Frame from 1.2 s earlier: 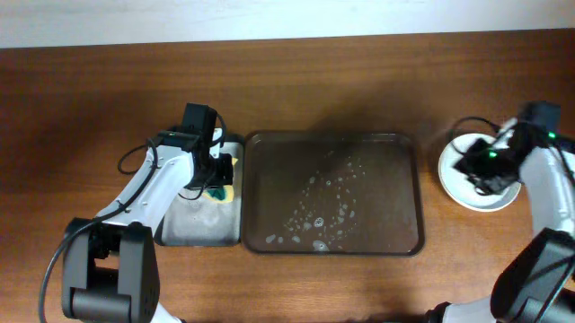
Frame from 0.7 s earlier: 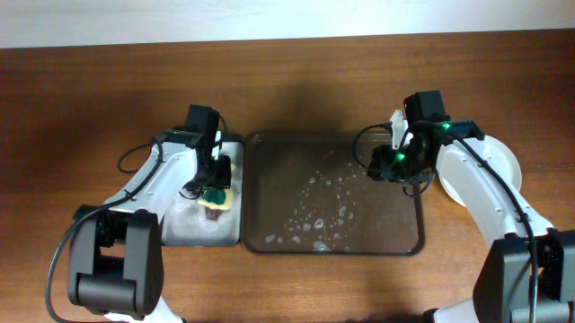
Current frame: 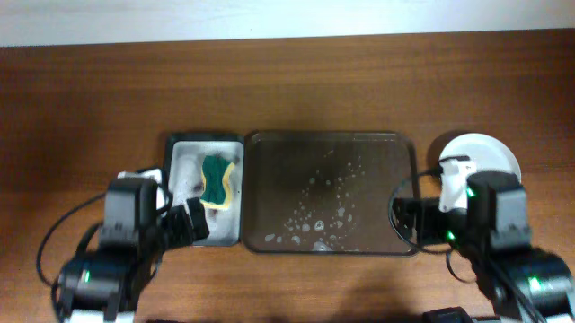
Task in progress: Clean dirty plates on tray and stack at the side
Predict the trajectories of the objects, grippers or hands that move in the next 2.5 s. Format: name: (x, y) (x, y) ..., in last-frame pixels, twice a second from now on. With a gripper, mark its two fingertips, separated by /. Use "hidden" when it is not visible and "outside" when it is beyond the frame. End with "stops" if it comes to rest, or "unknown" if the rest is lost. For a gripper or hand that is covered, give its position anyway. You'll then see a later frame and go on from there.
robot's left gripper: (156, 219)/(204, 206) (148, 229)/(197, 216) (148, 229)/(197, 216) (148, 229)/(197, 216) (141, 231)/(191, 217) (141, 201)/(192, 201)
robot's right gripper: (393, 201)/(440, 197) (407, 210)/(459, 205) (408, 187)/(457, 181) (395, 199)/(442, 191) stops

